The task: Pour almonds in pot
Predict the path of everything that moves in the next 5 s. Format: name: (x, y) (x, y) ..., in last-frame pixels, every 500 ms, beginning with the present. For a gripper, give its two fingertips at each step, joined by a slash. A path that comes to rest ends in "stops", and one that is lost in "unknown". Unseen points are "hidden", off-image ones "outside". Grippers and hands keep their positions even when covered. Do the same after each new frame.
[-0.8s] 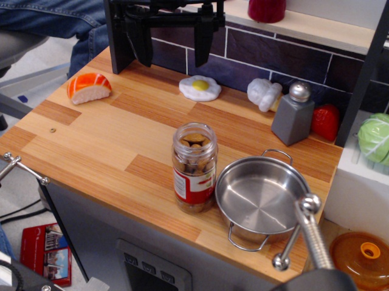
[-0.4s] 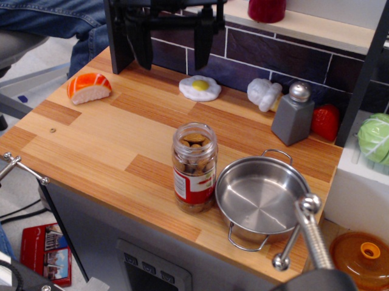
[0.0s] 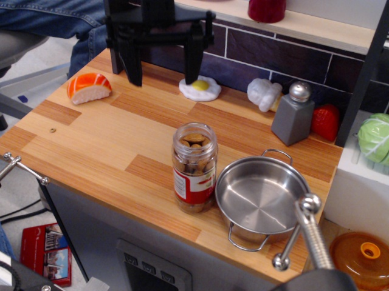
clear almond jar with red label: (194, 169) (195, 171) (195, 173) (195, 175) (191, 182) (194, 181) (199, 152) (210, 106) (226, 105) (241, 121) (248, 123)
brown almond: (194, 139) (194, 141) (193, 143) (192, 145) (188, 152) (191, 152) (196, 125) (216, 85) (239, 97) (254, 128) (251, 167)
black two-finger gripper: (136, 85)/(190, 84) (146, 109)/(200, 109) (156, 133)/(210, 134) (165, 158)/(220, 159) (163, 174)/(218, 176) (166, 179)/(220, 179) (172, 152)/(222, 149) (186, 112)/(228, 99) (203, 112)/(240, 93) (216, 125)/(251, 102) (224, 129)/(260, 106)

